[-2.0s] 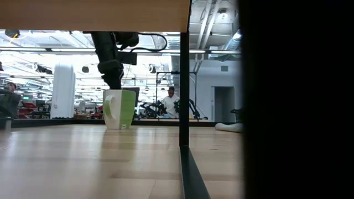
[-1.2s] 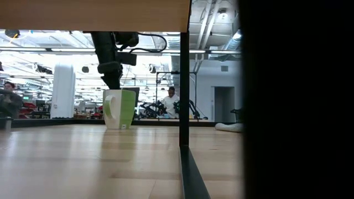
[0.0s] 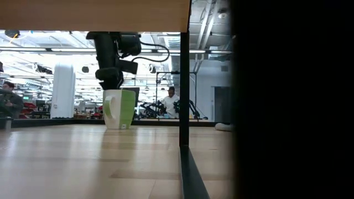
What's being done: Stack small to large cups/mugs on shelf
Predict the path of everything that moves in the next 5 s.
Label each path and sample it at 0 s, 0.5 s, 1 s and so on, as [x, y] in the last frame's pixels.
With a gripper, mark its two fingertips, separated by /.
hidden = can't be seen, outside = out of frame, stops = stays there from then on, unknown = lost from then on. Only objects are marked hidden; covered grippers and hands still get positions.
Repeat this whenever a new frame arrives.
robot's left gripper: [117, 105]/[116, 105] [117, 105]/[116, 106] [123, 100]/[122, 100] stops

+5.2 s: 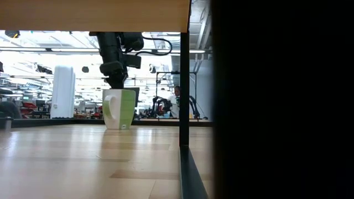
green and white mug: [119, 109] [119, 99] [119, 89] [118, 78] [100, 52] [81, 25] [69, 7] hidden hidden hidden hidden
robot's left gripper: [122, 100]/[122, 100] [122, 100]/[122, 100] [123, 95]/[123, 95] [122, 71]/[122, 71] [109, 44]/[109, 44] [89, 12]/[89, 11] outside outside outside outside outside

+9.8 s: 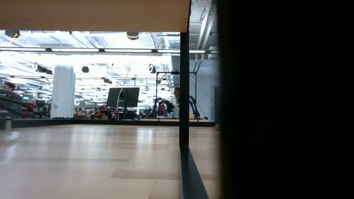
robot's left gripper: outside outside outside outside [102, 14]/[105, 15] [102, 38]/[105, 37] [104, 56]/[107, 56] [103, 61]/[106, 61] [101, 66]/[104, 67] [100, 70]/[103, 71] [99, 73]/[101, 74]
robot's right gripper: [282, 83]/[288, 86] [282, 83]/[288, 86] [282, 83]/[288, 86] [282, 83]/[288, 86] [282, 83]/[289, 85] [282, 83]/[289, 86] [282, 83]/[289, 86] [279, 63]/[284, 70] [283, 37]/[288, 46] [312, 40]/[323, 48] outside

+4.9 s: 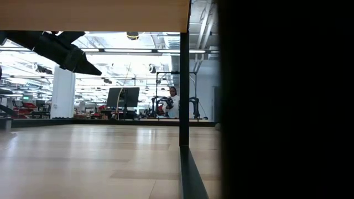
robot's left gripper: [99, 73]/[101, 74] [99, 72]/[101, 74] [99, 73]/[101, 73] [97, 76]/[100, 76] [97, 76]/[100, 76] [97, 76]/[100, 76] [96, 77]/[100, 77] [95, 79]/[98, 79] [95, 80]/[98, 80] [92, 83]/[95, 84] [92, 83]/[95, 84]
robot's right gripper: [346, 23]/outside outside outside outside outside outside outside outside outside outside [279, 58]/[279, 58]

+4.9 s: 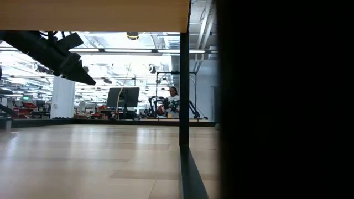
large yellow mug: hidden [225, 64] [183, 67] [170, 82] [156, 96] [162, 83] [162, 47] [166, 29] [158, 32] [147, 41] [147, 66]
robot's right gripper: [301, 59]/[302, 59] [227, 59]/[228, 59] [186, 60]/[187, 61] [164, 70]/[165, 71] [159, 83]/[160, 84] [164, 73]/[164, 73] [167, 35]/[167, 36] [174, 17]/[174, 18] [166, 17]/[167, 18] [155, 41]/[155, 42] [148, 55]/[148, 56]

